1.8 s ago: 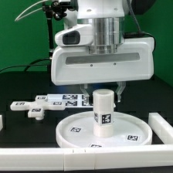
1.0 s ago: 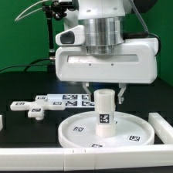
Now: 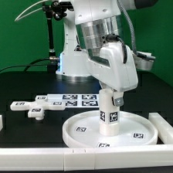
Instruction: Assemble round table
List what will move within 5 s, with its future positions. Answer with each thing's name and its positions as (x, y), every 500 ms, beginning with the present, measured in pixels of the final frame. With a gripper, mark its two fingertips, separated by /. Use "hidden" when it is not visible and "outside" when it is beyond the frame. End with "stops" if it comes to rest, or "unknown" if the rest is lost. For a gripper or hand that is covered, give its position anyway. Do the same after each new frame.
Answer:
gripper: (110, 99)/(117, 104) (106, 99)/(119, 106) (101, 101)/(124, 104) (99, 102)/(129, 101) (95, 105)/(126, 100) (96, 106)/(122, 98) (98, 107)/(118, 98) (107, 107)/(116, 97) (117, 109)/(112, 99) (122, 109)/(108, 99) (120, 110)/(101, 100)

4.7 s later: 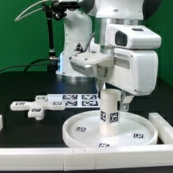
white cylindrical table leg: (110, 108) (110, 108) (110, 109) (109, 109) (108, 109) (106, 109) stops
white round tabletop: (110, 131) (110, 131) (110, 132) (109, 132) (107, 132) (106, 132) stops
gripper: (121, 109)/(103, 100) (116, 108)/(104, 102) (113, 108)/(103, 102) (108, 108)/(105, 102) (103, 108)/(106, 102) (97, 107)/(109, 102) (95, 107)/(113, 102) (79, 96)/(101, 89) (70, 95)/(92, 88) (44, 92)/(65, 86) (38, 94)/(59, 88)

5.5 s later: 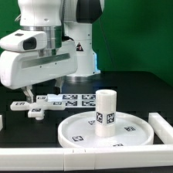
white cross-shaped table base: (38, 106) (38, 106) (38, 106) (38, 106) (38, 106) (39, 106) (43, 104) (58, 94) (84, 81) (102, 71) (106, 71)
gripper: (33, 102)/(54, 95) (31, 104)/(52, 97) (28, 107)/(49, 100) (27, 108)/(48, 101) (28, 110)/(49, 102) (30, 110)/(47, 104) (33, 109)/(47, 104) (51, 95)/(65, 90) (90, 76)/(104, 72) (92, 73)/(106, 70) (97, 71)/(111, 68)

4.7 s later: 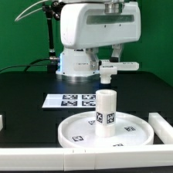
white cylindrical table leg: (106, 109) (106, 109) (106, 109) (106, 109) (105, 108) (105, 108) (105, 108) (105, 108) (105, 108) (107, 109) (111, 109)
white round tabletop: (106, 132) (106, 132) (106, 132) (106, 132) (105, 131) (105, 131) (105, 131) (105, 131) (105, 131) (107, 132) (111, 132)
white cross-shaped table base: (106, 68) (107, 72) (107, 76) (106, 80) (105, 85) (105, 86) (105, 87) (105, 87) (106, 87) (108, 87) (111, 87)
gripper: (98, 69)/(112, 66) (98, 71)/(112, 67) (100, 78)/(113, 74) (98, 81)/(112, 76) (98, 88)/(111, 82) (98, 89)/(111, 84) (98, 89)/(111, 84) (98, 89)/(112, 84) (95, 88)/(114, 85) (95, 88)/(117, 86) (99, 87)/(121, 87)

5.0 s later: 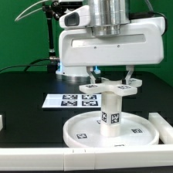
gripper: (99, 87)/(121, 87) (103, 87)/(122, 88) (107, 86)/(118, 89) (110, 86)/(113, 90) (112, 81)/(116, 86) (113, 71)/(121, 75) (112, 70)/(137, 70) (107, 72)/(138, 70) (106, 75)/(138, 69) (107, 81)/(132, 73) (114, 85)/(128, 76)

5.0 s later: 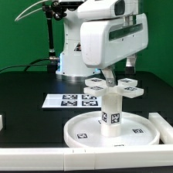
white cylindrical table leg: (112, 109) (112, 109) (112, 109) (112, 109) (111, 109) (111, 109) (110, 109) (108, 109) (107, 109) (107, 108) (110, 108)
white round tabletop: (112, 132) (112, 132) (112, 132) (112, 132) (111, 132) (111, 132) (110, 132) (108, 132) (107, 132) (107, 131) (111, 131)
white cross-shaped table base: (113, 88) (113, 88) (113, 88) (113, 88) (112, 88) (111, 88) (110, 88) (108, 88) (108, 89) (109, 89) (109, 89)
gripper: (114, 85)/(128, 76) (117, 85)/(119, 76) (117, 87)/(114, 78) (112, 91)/(110, 81) (112, 96)/(110, 86) (111, 94)/(110, 87) (107, 94)/(109, 87) (100, 94)/(112, 87) (98, 94)/(115, 88) (97, 92)/(118, 89) (100, 92)/(122, 90)

